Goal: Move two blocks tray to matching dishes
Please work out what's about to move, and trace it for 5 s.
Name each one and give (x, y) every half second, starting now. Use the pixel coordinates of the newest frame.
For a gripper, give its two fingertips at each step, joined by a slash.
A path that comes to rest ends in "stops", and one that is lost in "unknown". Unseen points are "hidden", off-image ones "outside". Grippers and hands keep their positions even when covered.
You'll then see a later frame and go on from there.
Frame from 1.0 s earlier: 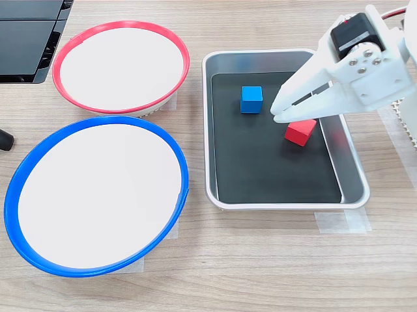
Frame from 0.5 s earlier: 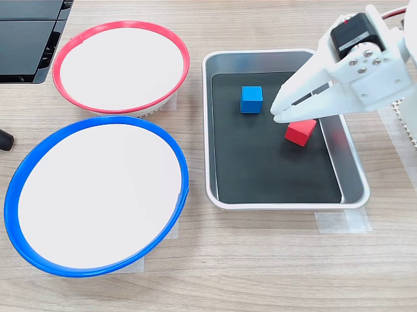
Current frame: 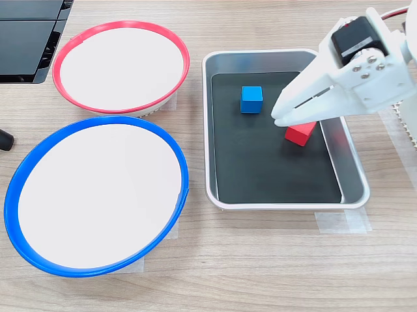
blue cube: (251, 99) (251, 99) (251, 99) (251, 99) (224, 105) (130, 136) (121, 162) (112, 188) (110, 194) stops
red cube: (300, 129) (300, 129) (300, 129) (300, 129) (300, 129) (300, 129) (300, 129) (300, 129) (293, 127) (284, 124) (224, 89)
gripper: (281, 112)/(281, 111) (227, 33)/(198, 24) (241, 45)/(241, 55) (242, 80)/(250, 106) (243, 97)/(244, 104) (141, 138)/(136, 147) (148, 171)/(139, 204) (277, 62)/(277, 62) (296, 90)/(327, 104) (274, 115)/(300, 130) (256, 109)/(263, 116)

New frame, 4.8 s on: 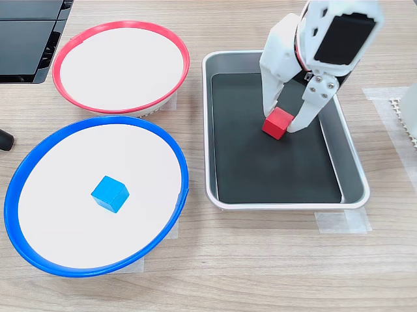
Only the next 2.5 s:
red cube: (278, 123) (143, 38) (141, 79) stops
gripper: (270, 121)/(278, 126) (160, 46)/(160, 55) (128, 55)/(123, 90) (124, 10)/(124, 10) (255, 93)/(255, 93) (279, 104)/(279, 104)

